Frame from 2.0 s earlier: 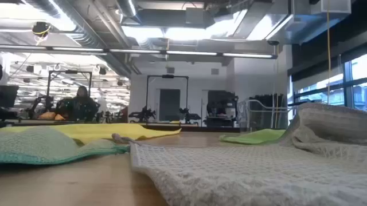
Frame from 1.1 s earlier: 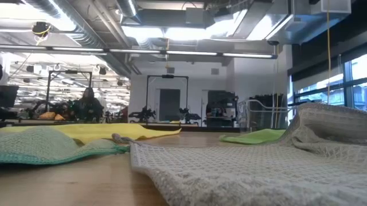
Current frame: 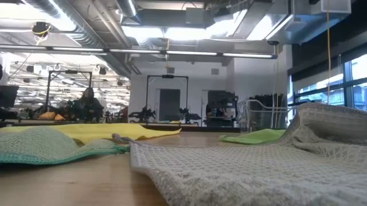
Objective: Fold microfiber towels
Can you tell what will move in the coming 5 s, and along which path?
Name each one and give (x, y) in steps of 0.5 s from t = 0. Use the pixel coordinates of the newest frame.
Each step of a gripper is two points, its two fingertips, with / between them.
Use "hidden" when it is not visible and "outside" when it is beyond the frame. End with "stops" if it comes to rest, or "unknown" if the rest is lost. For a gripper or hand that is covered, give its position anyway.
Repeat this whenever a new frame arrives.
gray waffle-weave towel: (272, 160) (272, 160) (272, 160) (272, 160) (272, 160) (272, 160) (272, 160) (273, 159) (274, 158) (279, 159) (283, 156)
robot's left gripper: outside outside outside (162, 31)/(161, 25) (175, 35)/(174, 28) (174, 29)/(172, 20) (179, 35)/(177, 30) (207, 25)/(204, 21) (258, 34)/(258, 38) (252, 74)/(252, 78) (242, 88)/(241, 90)
robot's right gripper: outside outside outside (281, 20)/(278, 23) (319, 47)/(297, 67) outside/(343, 106) (360, 122)/(329, 119) (356, 122)/(354, 121) (334, 111)/(333, 111) (350, 120)/(349, 120) (332, 101)/(327, 101)

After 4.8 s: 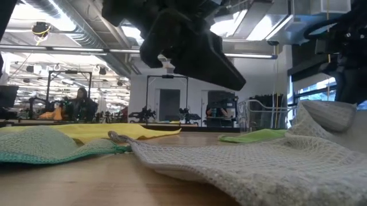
gray waffle-weave towel: (282, 158) (284, 152) (278, 150) (272, 146) (267, 144) (267, 144) (267, 144) (267, 144) (269, 136) (271, 128) (265, 117)
robot's left gripper: (244, 85)/(241, 88) (236, 123)/(233, 128) (216, 143)/(216, 153) (174, 126)/(173, 134) (175, 109)/(176, 116) (215, 79)/(215, 80) (234, 44)/(237, 42) (240, 27)/(245, 23) (242, 22)/(247, 18) (257, 1)/outside (267, 27)/(279, 23)
robot's right gripper: (340, 113)/(338, 113) (315, 73)/(309, 73) (324, 81)/(319, 81) (345, 92)/(337, 93) outside outside outside outside outside (320, 85)/(319, 84) (266, 69)/(266, 69)

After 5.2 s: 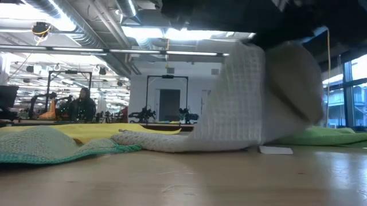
gray waffle-weave towel: (251, 108) (238, 96) (212, 93) (211, 90) (209, 87) (218, 90) (215, 118) (211, 122) (206, 129) stops
pale mint towel with teal edging: (48, 146) (48, 146) (48, 146) (48, 146) (48, 146) (55, 145) stops
robot's left gripper: (265, 24)/(279, 19) (266, 33)/(277, 31) (237, 68)/(243, 74) (192, 59)/(197, 69) (187, 114)/(184, 127) (173, 125)/(172, 136) (170, 128)/(169, 139) (170, 119)/(170, 129) (154, 121)/(154, 130) (177, 100)/(179, 108) (212, 113)/(216, 116)
robot's right gripper: (249, 47)/(249, 46) (235, 30)/(235, 30) (211, 17)/(211, 16) (207, 12)/(207, 11) (208, 13)/(208, 13) (221, 31)/(221, 31) (240, 87)/(239, 87) (241, 86)/(240, 84) (275, 79)/(274, 79) (289, 111)/(288, 111) (297, 113)/(295, 113)

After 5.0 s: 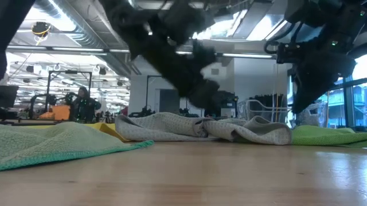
gray waffle-weave towel: (206, 129) (158, 128) (86, 124) (72, 123) (72, 123) (72, 123) (95, 125) (106, 126) stops
lime green towel: (301, 137) (290, 137) (280, 136) stops
pale mint towel with teal edging: (53, 144) (53, 144) (53, 144) (53, 144) (53, 144) (49, 144) (50, 127) (54, 119) (57, 117) stops
yellow towel: (92, 132) (62, 130) (18, 128) (9, 128) (9, 128) (6, 126) hidden hidden hidden hidden hidden
robot's left gripper: (212, 113)/(216, 116) (136, 136)/(135, 142) (79, 101)/(76, 108) (119, 59)/(116, 53) outside outside (28, 112)/(25, 120) (53, 109)/(53, 115) (147, 68)/(149, 69) (181, 88)/(181, 89) (186, 100)/(184, 100)
robot's right gripper: (297, 113)/(295, 113) (310, 146)/(309, 144) (294, 133)/(293, 133) (291, 130)/(289, 130) (299, 131)/(295, 131) (299, 130)/(295, 131) (296, 130)/(293, 130) (296, 129)/(293, 130) (281, 95)/(277, 97) (293, 104)/(285, 103) (285, 114)/(274, 115)

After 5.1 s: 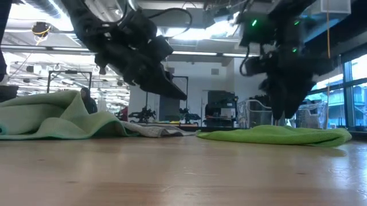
lime green towel: (278, 136) (278, 136) (289, 137) (293, 137) (291, 137) (291, 137) (292, 136) (295, 134) (290, 128) (278, 118) (276, 111)
robot's left gripper: (186, 98)/(184, 98) (186, 95)/(183, 94) (187, 96)/(184, 95) (187, 98)/(185, 97) (192, 91)/(191, 92) (192, 93)/(190, 93) (189, 99)/(187, 100) (188, 100)/(187, 101) (191, 95)/(188, 97) (196, 80)/(189, 85) (194, 93)/(187, 100)
robot's right gripper: (288, 119)/(277, 120) (290, 121)/(278, 128) (308, 125)/(294, 130) (319, 136)/(304, 142) (299, 110)/(292, 115) (278, 113)/(273, 115) (293, 124)/(282, 134) (300, 116)/(293, 125) (308, 116)/(308, 116) (269, 79)/(269, 79) (269, 63)/(269, 63)

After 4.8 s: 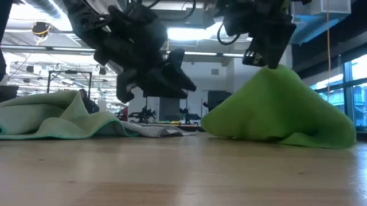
lime green towel: (279, 113) (271, 108) (275, 106) (274, 106) (277, 106) (280, 105) (281, 104) (247, 104) (193, 101) (187, 93) (179, 80)
robot's left gripper: (194, 91)/(186, 98) (207, 112)/(201, 121) (209, 95)/(203, 102) (214, 98)/(207, 104) (212, 110)/(204, 116) (207, 126)/(201, 131) (205, 129)/(204, 129) (197, 84)/(197, 84) (188, 36)/(188, 36) (185, 26)/(185, 26) outside
robot's right gripper: (273, 68)/(273, 68) (261, 54)/(261, 54) (273, 49)/(272, 49) (270, 48)/(270, 48) (273, 45)/(272, 46) (278, 45)/(278, 45) (280, 44)/(280, 45) (297, 66)/(292, 71) (334, 145)/(332, 146) (201, 81)/(201, 81) (175, 37)/(177, 41)

